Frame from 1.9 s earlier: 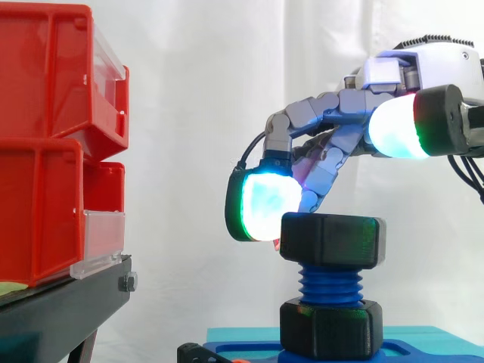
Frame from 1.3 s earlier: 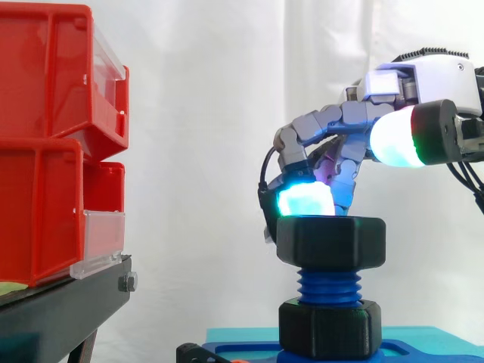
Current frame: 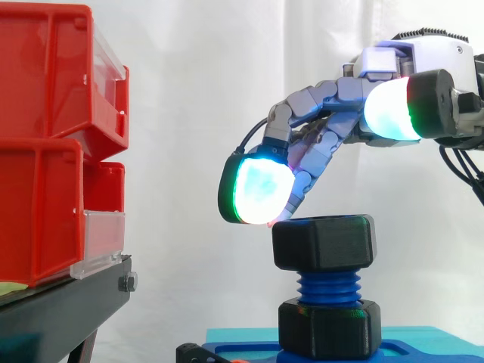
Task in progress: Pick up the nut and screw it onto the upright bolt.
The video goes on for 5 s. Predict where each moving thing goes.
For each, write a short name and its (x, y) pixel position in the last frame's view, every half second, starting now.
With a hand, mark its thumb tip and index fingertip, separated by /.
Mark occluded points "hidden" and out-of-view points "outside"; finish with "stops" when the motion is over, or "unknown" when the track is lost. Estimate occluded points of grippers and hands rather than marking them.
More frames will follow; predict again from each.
five-fingered robot hand: (366, 112)/(256, 222) (377, 126)/(262, 234) (374, 130)/(294, 235) (371, 136)/(333, 237) (368, 125)/(286, 228) (369, 113)/(252, 216) (373, 104)/(240, 210) (378, 113)/(247, 221) (380, 127)/(258, 234) (380, 142)/(296, 244) (376, 142)/(304, 239)

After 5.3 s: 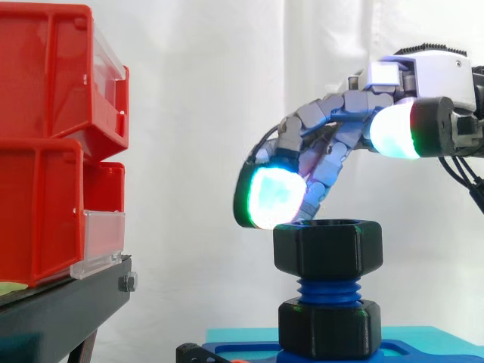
five-fingered robot hand: (372, 133)/(269, 227) (375, 113)/(244, 210) (380, 124)/(246, 223) (384, 135)/(248, 235) (387, 146)/(255, 246) (384, 156)/(289, 253) (380, 166)/(322, 260) (375, 151)/(289, 242) (374, 130)/(246, 223) (381, 120)/(240, 222) (387, 131)/(248, 238)

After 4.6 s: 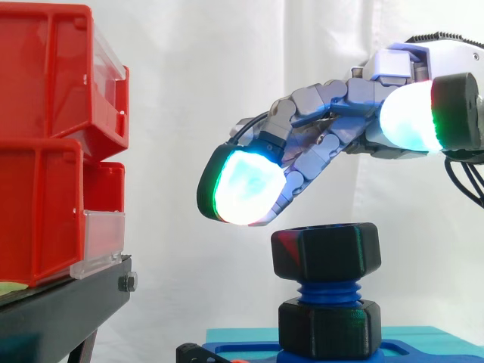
five-fingered robot hand: (382, 119)/(240, 222) (388, 135)/(250, 242) (385, 141)/(258, 241) (380, 162)/(292, 253) (380, 166)/(346, 253) (373, 138)/(272, 230) (377, 114)/(236, 205) (386, 115)/(227, 212) (392, 137)/(239, 234) (391, 156)/(257, 248) (387, 173)/(284, 257)

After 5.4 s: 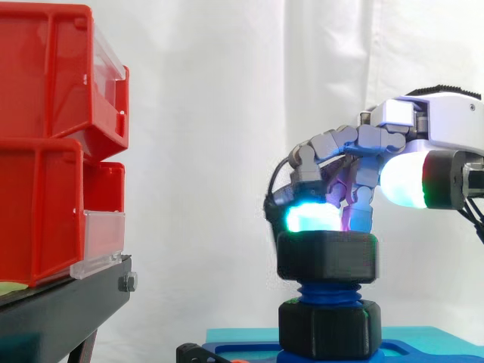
black hex nut: (328, 257) (329, 257) (329, 257) (329, 257) (329, 257) (333, 260) (337, 261) (332, 262) (326, 263) stops
five-fingered robot hand: (383, 180)/(315, 265) (371, 143)/(276, 232) (374, 115)/(235, 194) (386, 124)/(241, 216) (399, 134)/(247, 237) (403, 152)/(255, 247) (396, 171)/(273, 254) (392, 166)/(300, 256) (389, 162)/(327, 259) (384, 129)/(259, 210) (389, 119)/(240, 209)

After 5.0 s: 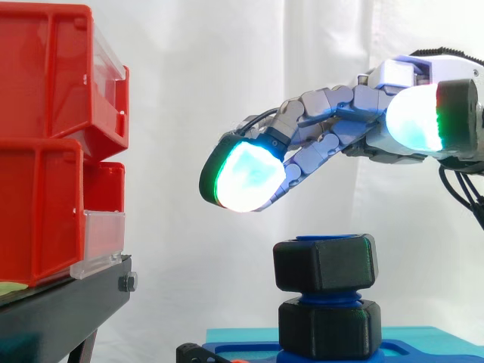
five-fingered robot hand: (389, 119)/(240, 209) (378, 155)/(234, 253) (378, 163)/(257, 263) (375, 183)/(305, 275) (372, 186)/(318, 270) (369, 151)/(254, 240) (375, 147)/(240, 249) (382, 156)/(251, 267) (380, 180)/(263, 271) (376, 168)/(260, 255) (371, 156)/(256, 239)

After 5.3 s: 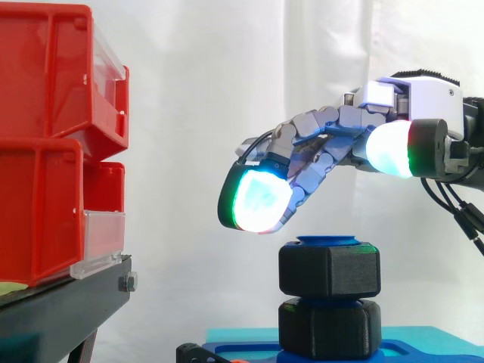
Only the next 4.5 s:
five-fingered robot hand: (368, 148)/(254, 229) (374, 144)/(240, 234) (381, 156)/(249, 248) (387, 169)/(258, 262) (386, 179)/(282, 268) (388, 186)/(333, 275) (383, 168)/(306, 258) (377, 145)/(259, 234) (375, 155)/(248, 248) (371, 176)/(243, 270)

